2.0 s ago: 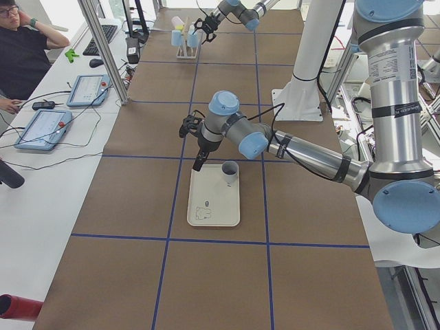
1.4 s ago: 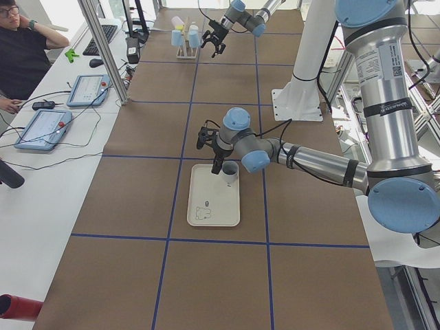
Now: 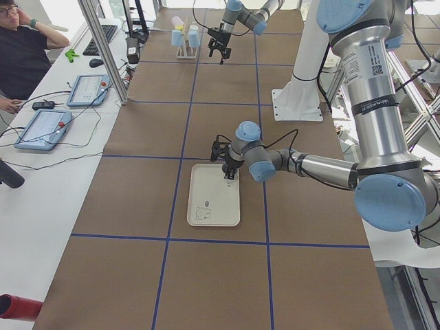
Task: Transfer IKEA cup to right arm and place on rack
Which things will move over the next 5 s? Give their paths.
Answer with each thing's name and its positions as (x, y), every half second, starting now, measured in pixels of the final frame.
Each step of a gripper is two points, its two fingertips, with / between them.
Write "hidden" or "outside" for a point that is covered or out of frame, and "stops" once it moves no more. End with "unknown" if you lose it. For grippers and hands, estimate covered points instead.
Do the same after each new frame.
grey cup: (230, 172) (230, 172) (228, 168) (218, 154) hidden hidden hidden hidden hidden hidden hidden
robot's left gripper: (226, 179)/(227, 171) (228, 177)/(229, 174) (227, 177)/(227, 177) (218, 164)/(218, 163) (211, 123)/(211, 123) (216, 88)/(216, 88) (223, 76)/(223, 76) (226, 77)/(226, 77) stops
robot's right gripper: (221, 65)/(211, 58) (222, 65)/(211, 59) (223, 67)/(213, 60) (224, 72)/(212, 66) (226, 82)/(213, 78) (230, 84)/(217, 81) (232, 84)/(217, 81) (232, 83)/(218, 80) (235, 82)/(220, 79) stops

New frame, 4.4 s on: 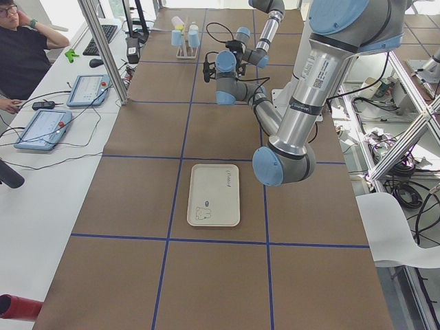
grey cup: hidden hidden hidden hidden hidden hidden hidden hidden (205, 48) (203, 35) (201, 18)
robot's left gripper: (227, 79)/(227, 79) (227, 80)/(227, 80) (228, 80)/(228, 80) (228, 81)/(228, 80) (228, 81)/(228, 80) (227, 84)/(227, 73) (218, 96)/(217, 79) (211, 107)/(213, 92) (198, 127)/(204, 114) (191, 137)/(200, 123) (193, 137)/(202, 123)
robot's right gripper: (236, 80)/(221, 78) (236, 80)/(221, 78) (236, 80)/(222, 78) (236, 80)/(223, 78) (235, 80)/(224, 79) (235, 81)/(224, 79) (229, 80)/(219, 78) (217, 79)/(208, 75) (210, 61)/(201, 56) (205, 31)/(196, 25) (199, 6)/(192, 4)

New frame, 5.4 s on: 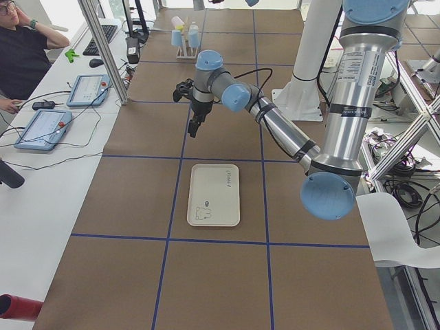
grey cup: (199, 4) (196, 7) (194, 10) (194, 14) (194, 17) (194, 19) (195, 21) (195, 22) stops
robot's right gripper: outside (196, 1)/(190, 3) (194, 6)/(188, 8) (194, 8)/(189, 11) (195, 10)/(190, 12) (196, 12)/(190, 14) (195, 13)/(190, 16) (195, 14)/(190, 17) (196, 16)/(191, 19) stops

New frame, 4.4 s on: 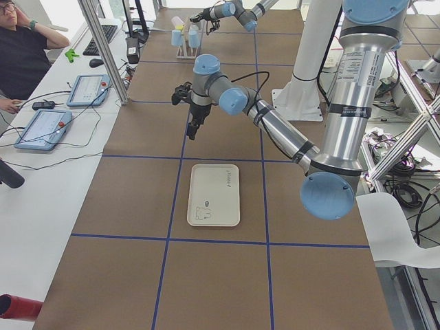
robot's left gripper: (192, 139)/(201, 125) (192, 139)/(201, 125) (192, 139)/(201, 125) (192, 138)/(201, 124) (191, 138)/(200, 124) (181, 143)/(192, 129) (165, 187)/(179, 171) (183, 229)/(196, 208) (197, 236)/(206, 213) (196, 238)/(205, 214) (192, 235)/(201, 211)
robot's right gripper: (196, 17)/(191, 21) (197, 17)/(191, 21) (197, 15)/(189, 20) (195, 6)/(186, 7) (204, 3)/outside (219, 11)/(213, 3) (226, 5)/outside stops

